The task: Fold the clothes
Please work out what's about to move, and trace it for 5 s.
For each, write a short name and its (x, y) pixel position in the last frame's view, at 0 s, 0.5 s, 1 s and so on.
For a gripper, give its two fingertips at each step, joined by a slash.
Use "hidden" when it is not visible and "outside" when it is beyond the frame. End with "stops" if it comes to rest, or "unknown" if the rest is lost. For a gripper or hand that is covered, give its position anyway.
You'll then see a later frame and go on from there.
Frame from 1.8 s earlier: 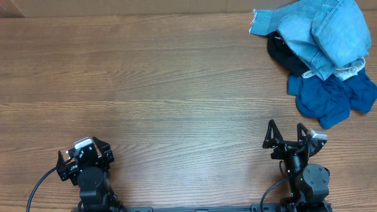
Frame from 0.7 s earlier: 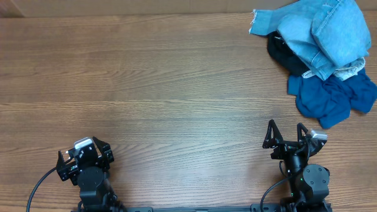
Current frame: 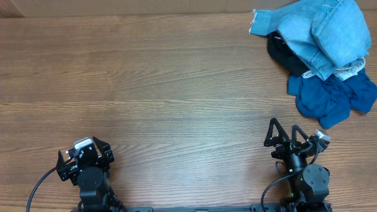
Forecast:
light blue jeans: (321, 32) (321, 32) (321, 32) (321, 32) (321, 32) (321, 30) (317, 29) (310, 29) (266, 29) (170, 38) (133, 70)
robot's right gripper: (270, 120)/(291, 126) (264, 119)/(280, 123) (273, 68)/(303, 76) (335, 16)/(370, 27) (317, 38)/(350, 42) (295, 42)/(328, 41) (317, 47)/(343, 48) (338, 26)/(338, 26) outside outside outside

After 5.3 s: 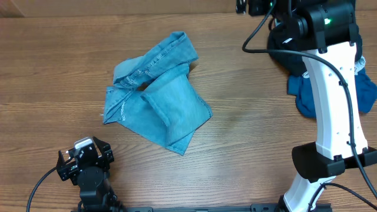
light blue jeans: (158, 97) (158, 97) (158, 97) (158, 97) (162, 92) (207, 86) (237, 86) stops
robot's right gripper: outside (193, 60)/(220, 45) (158, 105)/(176, 83) (150, 112)/(167, 89) (178, 96)/(178, 95) (282, 49)/(282, 49) (240, 54)/(272, 42) (199, 93)/(225, 85) (199, 94)/(224, 85) (205, 83)/(229, 92) (211, 78)/(230, 90)

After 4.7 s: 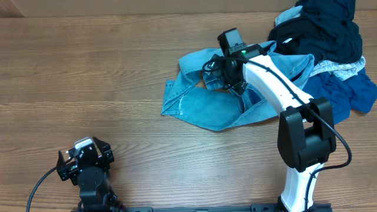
light blue jeans: (239, 87) (239, 87) (239, 87) (237, 79) (234, 71) (210, 81) (178, 96) (173, 99) (173, 99) (173, 97) (177, 90)
robot's right gripper: (210, 74)/(232, 87) (213, 83)/(230, 94) (214, 80)/(215, 80) (216, 19)/(216, 19) (249, 15)/(249, 15) (196, 36)/(196, 36) (152, 72)/(174, 50) (174, 91)/(194, 72) (156, 107)/(171, 84) (170, 78)/(171, 77) (196, 26)/(196, 26)

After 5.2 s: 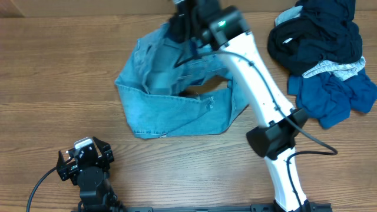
light blue jeans: (180, 85) (178, 91) (178, 91) (178, 91) (178, 91) (184, 84) (186, 64) (178, 59) (208, 52) (237, 45) (252, 42)
robot's right gripper: (172, 24)/(172, 24) (150, 42)/(174, 23) (158, 92)/(175, 68) (163, 105)/(178, 82) (172, 95)/(174, 93) (182, 32)/(182, 32) outside outside outside outside outside

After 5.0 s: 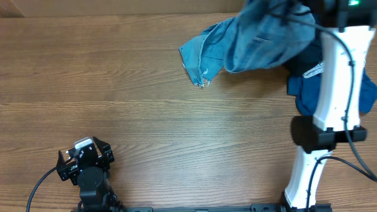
light blue jeans: (252, 42) (118, 81) (117, 79) (116, 78) (115, 77) (115, 77) (138, 79) (170, 83) (181, 84) stops
robot's left gripper: (60, 152)/(94, 138) (60, 152)/(94, 138) (60, 152)/(94, 138) (60, 152)/(94, 138) (60, 152)/(94, 138) (60, 152)/(94, 138) (60, 152)/(94, 138) (60, 152)/(94, 138) (60, 152)/(94, 138) (60, 152)/(94, 138) (66, 147)/(100, 134)
robot's right gripper: outside (115, 33)/(133, 15) (197, 26)/(225, 21) (199, 56)/(214, 52) (180, 69)/(194, 61) (195, 69)/(197, 68) (258, 67)/(259, 67) (316, 40)/(323, 39) outside outside outside

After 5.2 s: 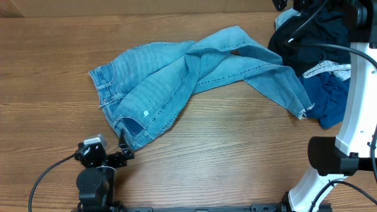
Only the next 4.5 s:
robot's left gripper: (92, 136)/(123, 130) (113, 123)/(140, 123) (125, 94)/(159, 96) (107, 86)/(139, 81) (68, 96)/(96, 77) (70, 90)/(92, 72) (86, 89)/(104, 75) (95, 82)/(109, 73) (97, 81)/(112, 71) (100, 78)/(111, 71)

